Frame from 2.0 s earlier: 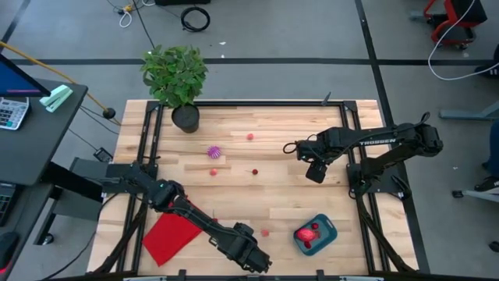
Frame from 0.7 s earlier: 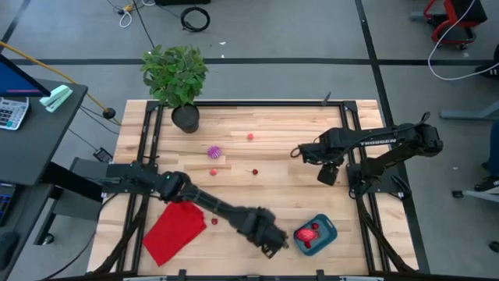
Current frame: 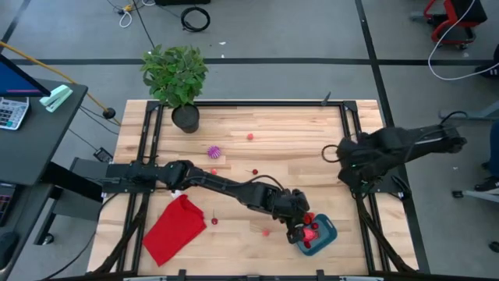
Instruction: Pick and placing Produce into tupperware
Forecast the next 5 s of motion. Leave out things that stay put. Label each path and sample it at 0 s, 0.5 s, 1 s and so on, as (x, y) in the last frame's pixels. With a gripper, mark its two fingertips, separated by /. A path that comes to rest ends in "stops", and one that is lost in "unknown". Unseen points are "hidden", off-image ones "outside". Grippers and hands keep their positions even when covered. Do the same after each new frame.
red tomato: (309, 218) (317, 224) (313, 235) (309, 240) (308, 246) stops
robot's left gripper: (303, 222)/(303, 222) (312, 227)/(312, 227) (307, 240)/(307, 240) (302, 240)/(302, 240) (303, 235)/(303, 239) (287, 207)/(289, 211) (244, 162)/(250, 172) (224, 149)/(230, 158) (216, 159)/(225, 166) (209, 151)/(220, 158) (210, 145)/(222, 153)
robot's right gripper: (344, 166)/(348, 159) (345, 158)/(350, 152) (344, 159)/(349, 152) (344, 159)/(349, 152) (344, 159)/(348, 152) (339, 159)/(344, 152) (325, 171)/(328, 162) (321, 176)/(325, 167) (320, 172)/(324, 162) stops

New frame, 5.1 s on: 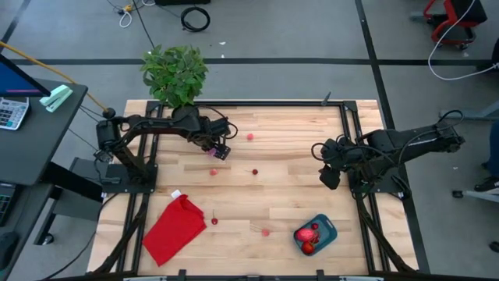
purple striped onion: (214, 151) hidden hidden (279, 171) (299, 197) (312, 217) (313, 221) (313, 225) (321, 230) stops
robot's left gripper: (209, 145)/(222, 153) (211, 151)/(223, 159) (221, 155)/(230, 159) (263, 165)/(270, 169) (295, 196)/(301, 203) (323, 226)/(328, 235) (316, 225)/(319, 235) (310, 225)/(313, 236) (314, 223)/(316, 235) (306, 212)/(309, 222) (265, 183)/(269, 192)
robot's right gripper: (319, 171)/(324, 163) (319, 171)/(324, 163) (319, 171)/(323, 163) (319, 171)/(323, 163) (329, 162)/(334, 152) stops

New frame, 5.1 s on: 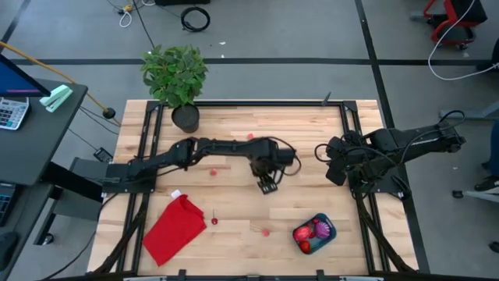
robot's left gripper: (259, 176)/(263, 185) (250, 165)/(253, 174) (241, 169)/(243, 177) (243, 170)/(245, 176) (251, 172)/(251, 172) (281, 186)/(281, 187) (309, 233)/(309, 233) (314, 240)/(314, 240) (313, 238)/(314, 240) (310, 236)/(313, 239) (272, 223)/(274, 225)
robot's right gripper: (327, 164)/(332, 154) (327, 164)/(332, 154) (327, 164)/(332, 154) (326, 164)/(331, 154) (324, 164)/(329, 155) (324, 163)/(329, 154) (322, 154)/(328, 144) stops

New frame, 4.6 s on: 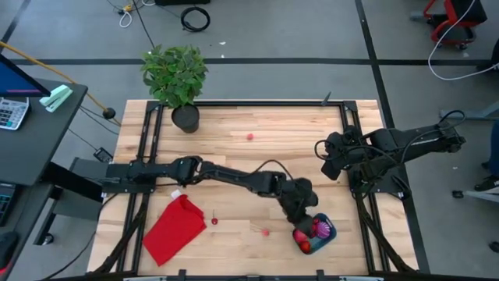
robot's left gripper: (308, 235)/(311, 237) (261, 212)/(262, 215) (244, 175)/(245, 177) (231, 153)/(232, 155) (226, 147)/(226, 148) (226, 137)/(226, 138) (226, 136)/(226, 137) (225, 136)/(226, 137) (225, 136)/(226, 137) (226, 143)/(226, 144) (226, 144)/(226, 145)
robot's right gripper: (322, 155)/(328, 146) (322, 157)/(328, 148) (304, 170)/(307, 159) (265, 163)/(268, 153) (250, 143)/(255, 137) (245, 142)/(251, 136) (247, 143)/(253, 138) (258, 142)/(259, 141) (282, 168)/(284, 167) (314, 220)/(315, 218) (312, 246)/(314, 241)

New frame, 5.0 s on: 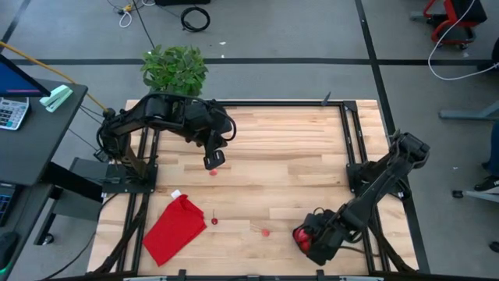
robot's left gripper: (226, 144)/(226, 145) (226, 144)/(226, 145) (225, 151)/(225, 152) (204, 148)/(205, 149) (175, 137)/(175, 138) (200, 163)/(202, 165) (203, 158)/(211, 165) (208, 164)/(216, 169) (211, 169)/(219, 175) (211, 170)/(218, 175) (214, 173)/(216, 174)
robot's right gripper: (312, 246)/(314, 241) (307, 244)/(311, 236) (291, 226)/(295, 218) (287, 229)/(289, 218) (285, 226)/(288, 216) (282, 224)/(286, 214) (282, 223)/(286, 213) (280, 220)/(284, 210) (279, 220)/(284, 210) (278, 217)/(283, 208) (277, 214)/(282, 204)

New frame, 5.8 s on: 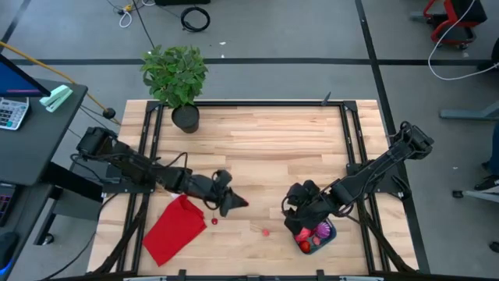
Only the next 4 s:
pink cherry: (246, 203) (266, 209) (287, 221) (298, 234) (300, 239) (301, 240) (301, 242) stops
robot's left gripper: (248, 202)/(248, 203) (263, 204)/(264, 205) (294, 222)/(294, 225) (299, 231)/(299, 233) (300, 238)/(300, 241) (302, 238)/(301, 243) (302, 236)/(301, 242) (303, 227)/(302, 237) (284, 228)/(284, 235)
robot's right gripper: (282, 213)/(287, 204) (304, 211)/(311, 203) (315, 203)/(323, 196) (324, 197)/(333, 190) (328, 194)/(337, 187) (327, 195)/(336, 188) (326, 195)/(335, 188) (324, 197)/(333, 190) (318, 201)/(327, 194)

